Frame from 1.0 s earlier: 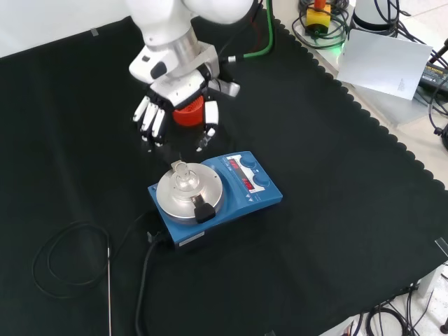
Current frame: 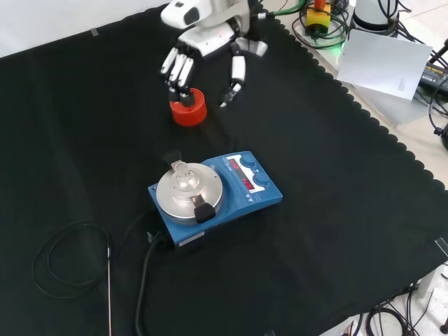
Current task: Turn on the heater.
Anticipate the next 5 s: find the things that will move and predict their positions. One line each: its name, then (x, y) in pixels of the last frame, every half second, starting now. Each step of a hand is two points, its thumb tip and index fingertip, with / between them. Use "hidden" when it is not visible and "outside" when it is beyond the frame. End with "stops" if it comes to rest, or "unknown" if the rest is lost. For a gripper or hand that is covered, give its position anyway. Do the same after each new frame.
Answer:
white five-fingered robot hand: (223, 106)/(188, 102) (248, 89)/(213, 78) (268, 85)/(233, 77) (269, 87)/(236, 88) (273, 93)/(240, 103) (278, 102)/(246, 118) (282, 111)/(251, 133) (286, 122)/(256, 150) (290, 133)/(260, 167) (287, 136)/(257, 171) (286, 138)/(257, 173)

